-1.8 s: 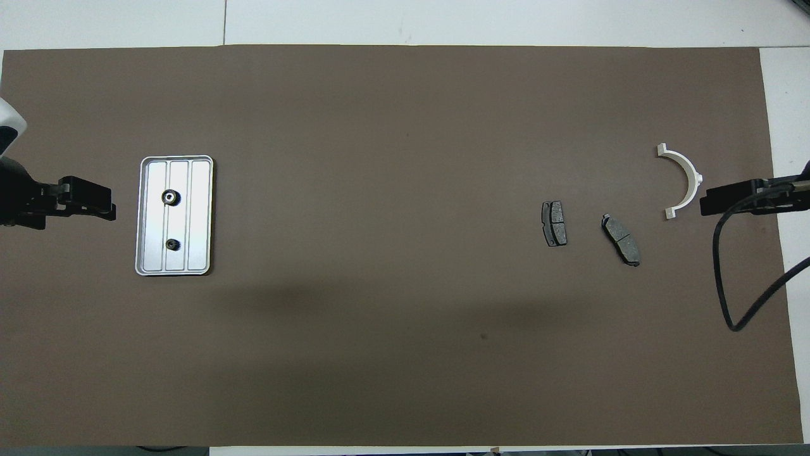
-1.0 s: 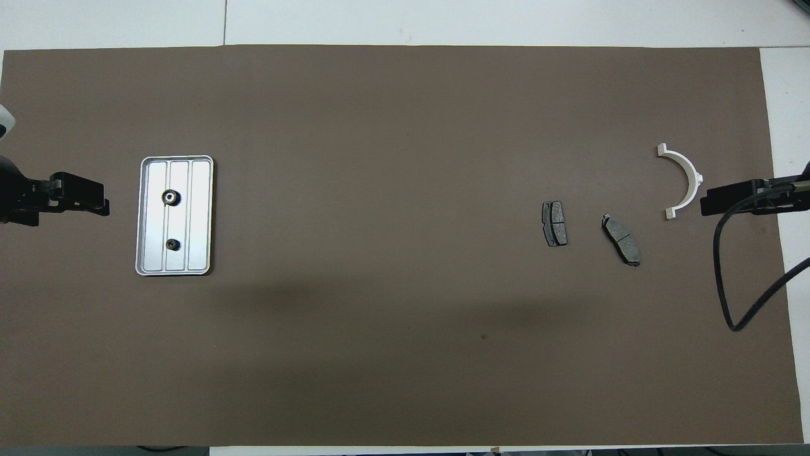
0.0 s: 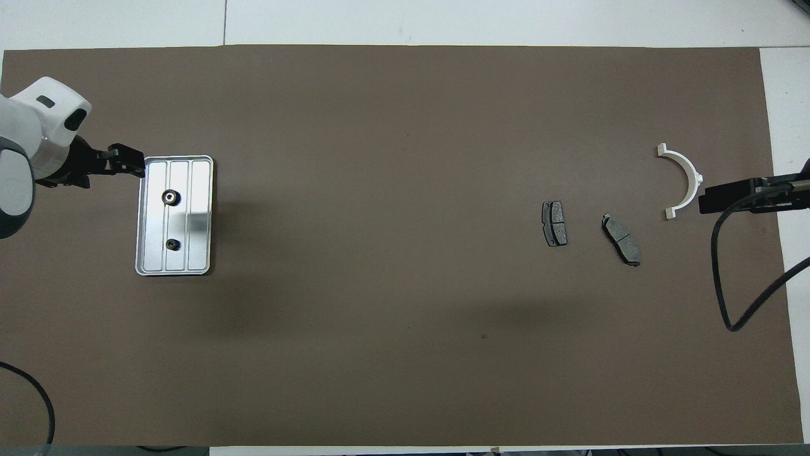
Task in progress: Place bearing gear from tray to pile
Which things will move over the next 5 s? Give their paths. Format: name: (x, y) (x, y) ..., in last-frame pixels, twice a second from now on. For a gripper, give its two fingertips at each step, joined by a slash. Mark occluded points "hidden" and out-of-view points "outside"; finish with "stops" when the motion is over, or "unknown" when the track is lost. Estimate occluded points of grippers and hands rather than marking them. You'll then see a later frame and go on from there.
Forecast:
larger black bearing gear: (171, 198) (171, 198) (171, 198) (171, 198) (171, 198) (196, 190) (243, 176) hidden hidden (340, 233) (340, 233)
robot's left gripper: (143, 171)/(92, 181) (168, 180)/(133, 188) (176, 188)/(145, 196) (178, 189)/(148, 196) (179, 191)/(154, 197) (183, 190)/(167, 195) (294, 176)/(279, 186) (341, 215)/(327, 224) (346, 224)/(331, 233) (321, 212)/(283, 234) (200, 208)/(153, 221)
robot's right gripper: (779, 200)/(706, 204) (788, 190)/(714, 193) outside/(738, 175) outside/(735, 174) (803, 172)/(728, 174) (804, 173)/(729, 175) (809, 197)/(734, 198) outside/(742, 208) (784, 231)/(712, 233) (711, 223)/(647, 221) (561, 220)/(508, 207)

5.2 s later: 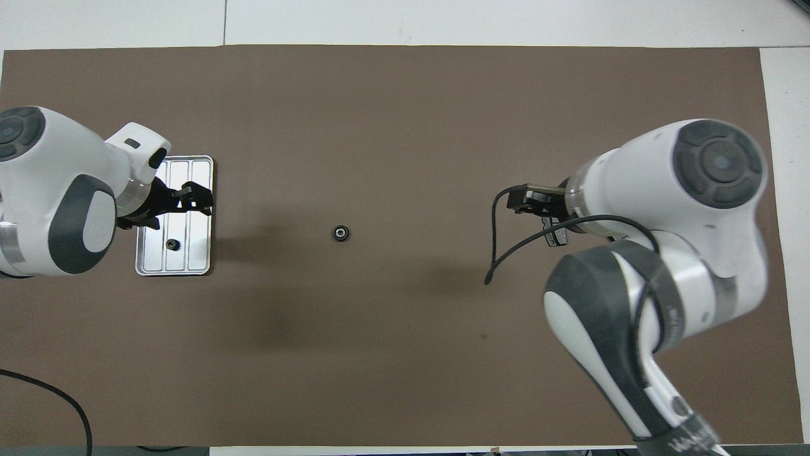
robot's left gripper: (184, 217)/(146, 225) (184, 232)/(156, 236) (178, 239)/(154, 242) (182, 243)/(159, 246) (180, 242)/(161, 244) (177, 242)/(166, 244) (162, 231)/(150, 234) (169, 225)/(156, 229) (183, 222)/(171, 226) (193, 218)/(181, 223) (294, 214)/(283, 220)
robot's right gripper: (501, 230)/(452, 216) (429, 238)/(384, 224) (396, 234)/(356, 217) (364, 227)/(323, 210) (357, 239)/(317, 224) (357, 238)/(321, 224) (356, 238)/(323, 224) (352, 235)/(331, 226) (348, 233)/(333, 227) (391, 208)/(376, 202) (529, 148)/(509, 147)

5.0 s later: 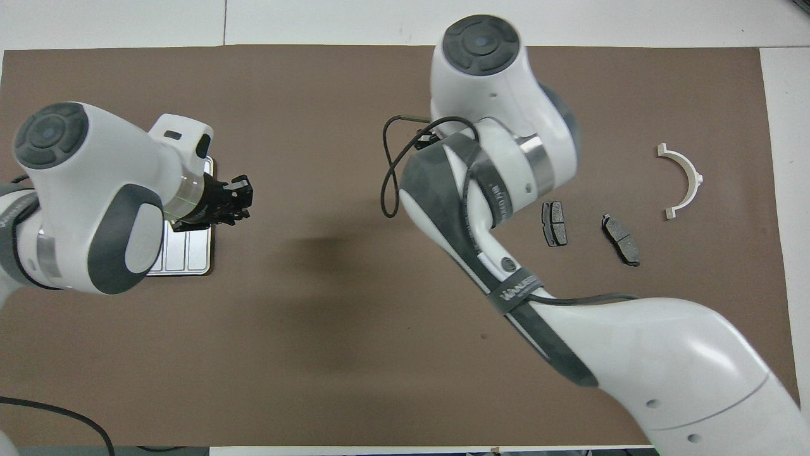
robot's left gripper: (294, 214)/(284, 220) (355, 230)/(345, 236) (352, 223)/(342, 229) (352, 222)/(343, 228) (354, 223)/(338, 233) (297, 190)/(256, 219) (134, 220)/(77, 248) (111, 235)/(50, 256) (114, 226)/(53, 246) (121, 203)/(60, 219) (125, 202)/(62, 217)
robot's right gripper: (530, 148)/(510, 147) (617, 130)/(599, 133) (624, 147)/(608, 151) (625, 149)/(609, 153) (624, 144)/(582, 154) (524, 171)/(477, 164) (413, 231)/(370, 213) (368, 237)/(328, 216) (371, 235)/(333, 216) (362, 229)/(339, 218) (356, 224)/(347, 220)

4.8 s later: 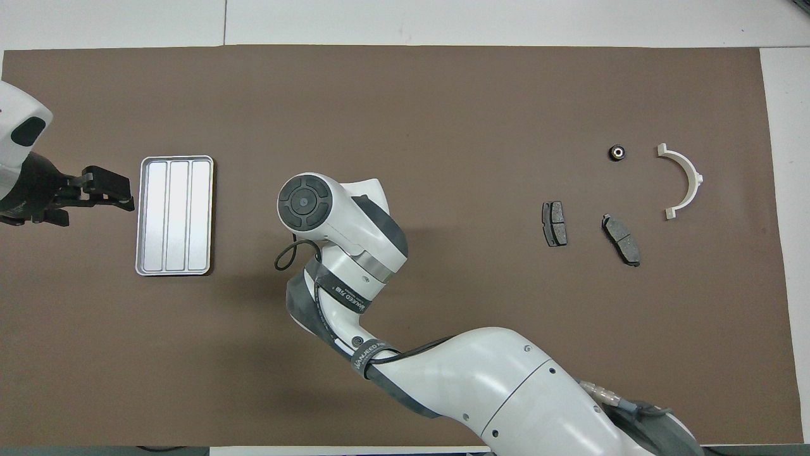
robot's right gripper: (357, 226)/(345, 219) (356, 224)/(347, 220) (427, 177)/(417, 174) (549, 126)/(538, 127) (582, 130)/(572, 132) (580, 135)/(570, 137) (599, 127)/(559, 134) (610, 119)/(565, 126) (637, 114)/(588, 124) (691, 142)/(630, 151) (755, 200)/(681, 209)

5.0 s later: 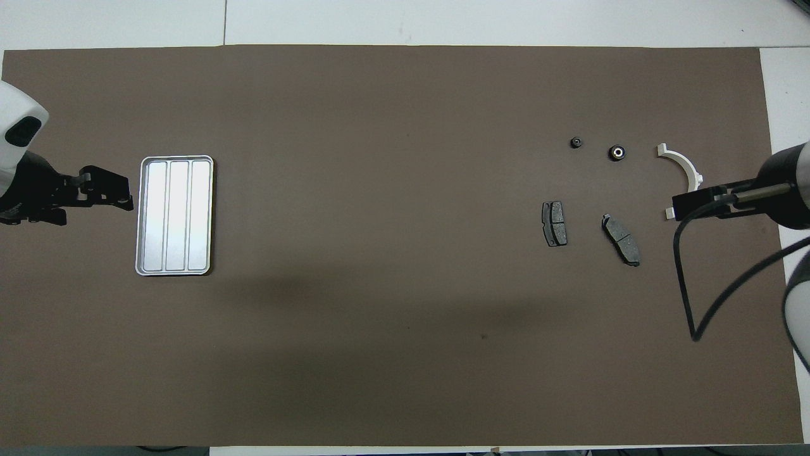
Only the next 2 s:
robot's right gripper: (756, 200)/(681, 209) (784, 232)/(712, 234) (761, 227)/(690, 231) (763, 213)/(692, 217) (758, 210)/(688, 214)

